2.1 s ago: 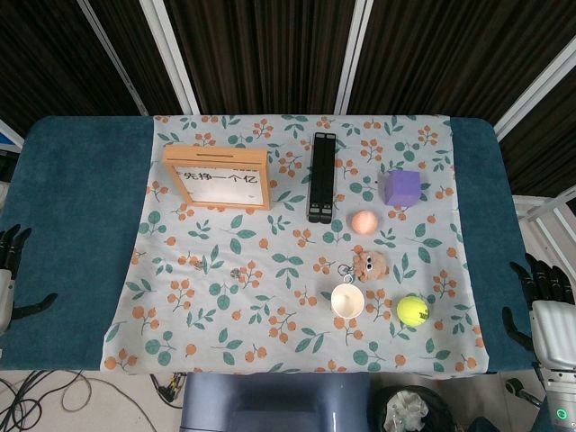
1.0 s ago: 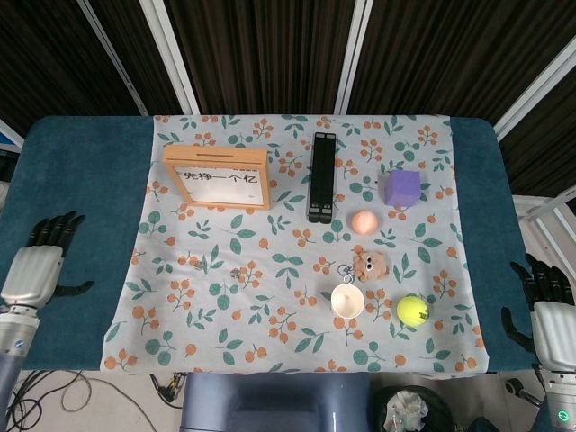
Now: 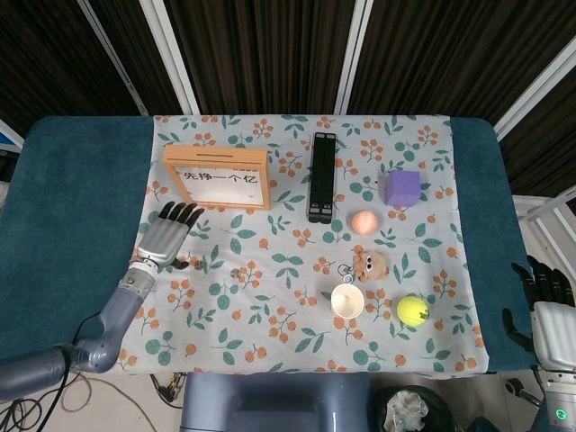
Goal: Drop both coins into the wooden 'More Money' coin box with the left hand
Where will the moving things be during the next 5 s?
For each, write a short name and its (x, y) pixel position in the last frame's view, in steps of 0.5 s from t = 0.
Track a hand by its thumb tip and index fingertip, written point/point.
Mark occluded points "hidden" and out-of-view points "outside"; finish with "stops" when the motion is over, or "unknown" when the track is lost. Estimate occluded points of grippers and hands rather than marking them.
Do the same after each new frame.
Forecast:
left robot hand: (188, 264)/(203, 210) (194, 267)/(212, 215) (194, 268)/(213, 217) (198, 268)/(217, 218) (200, 268)/(218, 219) (203, 267)/(220, 222) (203, 267)/(220, 232) (205, 267)/(215, 245) (207, 266)/(214, 250) (205, 264)/(208, 258) (204, 260)/(205, 255)

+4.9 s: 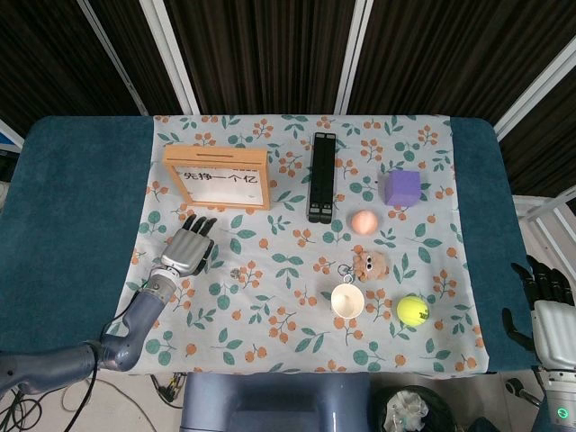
silver coin: hidden hidden (152, 213) (165, 166) (175, 138) (194, 138) (205, 140) (209, 144) (213, 148) (215, 149) (217, 149)
left robot hand: (204, 261)/(206, 257) (196, 251)/(198, 246) (157, 215)/(157, 211) (169, 168)/(169, 164) (178, 140)/(178, 136) (197, 141)/(197, 137) (208, 143)/(208, 138) (213, 147)/(213, 142) (216, 150)/(216, 145) (219, 151)/(219, 147) (221, 151)/(221, 147)
right robot hand: (506, 309)/(512, 264) (507, 308)/(514, 263) (508, 306)/(516, 261) (506, 305)/(514, 261) (513, 305)/(522, 261) (517, 304)/(527, 260) stops

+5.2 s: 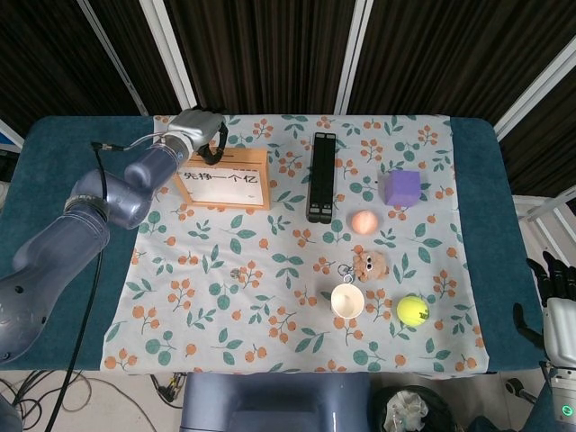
silver coin: (218, 149) (218, 148) (218, 148) (218, 150) (219, 154) (231, 196) stops
left robot hand: (221, 151)/(221, 147) (221, 151)/(221, 145) (221, 150)/(222, 145) (222, 152)/(223, 146) (222, 155)/(224, 147) (221, 153)/(222, 147) (215, 167)/(219, 152) (202, 227)/(209, 205) (229, 265)/(237, 247) (241, 270)/(254, 245) (239, 273)/(259, 241)
right robot hand: (517, 304)/(527, 259) (518, 305)/(528, 260) (518, 305)/(528, 260) (519, 305)/(529, 260) (521, 304)/(531, 260) (523, 303)/(534, 259) (524, 302)/(535, 258) (524, 303)/(536, 259) (525, 303)/(538, 260) stops

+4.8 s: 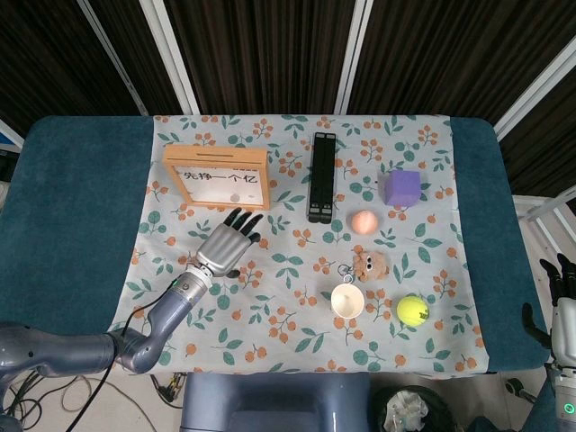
left robot hand: (239, 273)/(258, 239) (239, 274)/(259, 244) (237, 275)/(256, 245) (235, 277)/(255, 247) (234, 277)/(254, 246) (234, 277)/(254, 247) (235, 277)/(255, 247) (236, 276)/(253, 250) (238, 274)/(248, 256) (238, 273)/(244, 263) (238, 272)/(241, 266)

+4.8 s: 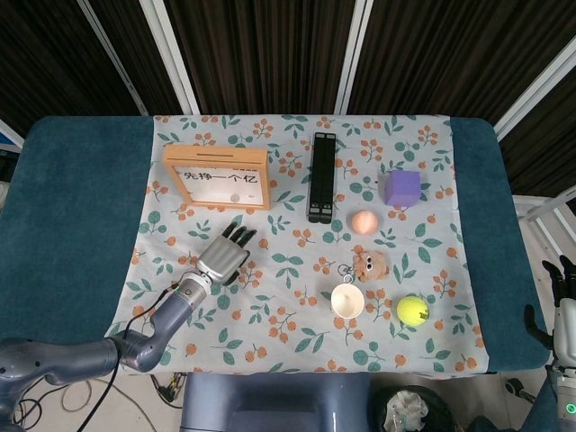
silver coin: hidden hidden hidden hidden (232, 194) (226, 165) (226, 147) (226, 150) (222, 150) stops
left robot hand: (239, 273)/(241, 266) (238, 271)/(241, 266) (238, 269)/(240, 264) (241, 257)/(243, 254) (239, 216)/(240, 211) (231, 168)/(231, 163) (231, 150)/(231, 146) (230, 153)/(230, 148) (226, 152)/(226, 148) stops

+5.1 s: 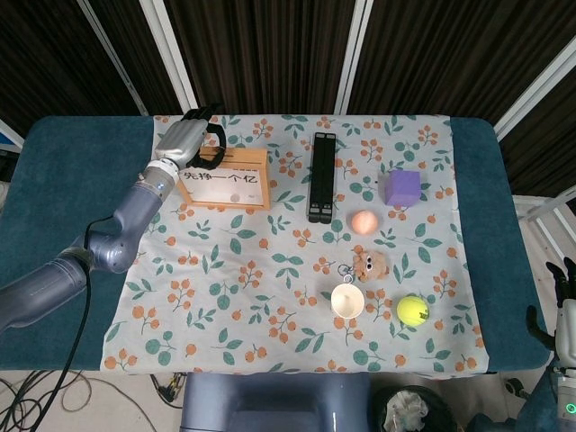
silver coin: (218, 149) (218, 152) (219, 151) (220, 150) (220, 150) (220, 151) (220, 151) (220, 152) (217, 177) (213, 195) (212, 196)
left robot hand: (222, 151)/(222, 147) (222, 153)/(222, 149) (224, 153)/(224, 149) (224, 152)/(224, 148) (224, 152)/(225, 148) (222, 150)/(226, 150) (221, 149)/(227, 150) (222, 149)/(227, 148) (221, 149)/(226, 148) (211, 143)/(219, 138) (165, 167)/(175, 151)
right robot hand: (531, 306)/(546, 263) (532, 306)/(547, 263) (533, 306)/(548, 263) (533, 306)/(548, 263) (533, 307)/(548, 263) (533, 307)/(548, 263) (533, 307)/(548, 263) (533, 307)/(548, 264) (533, 307)/(549, 264) (531, 306)/(547, 263) (520, 304)/(531, 260)

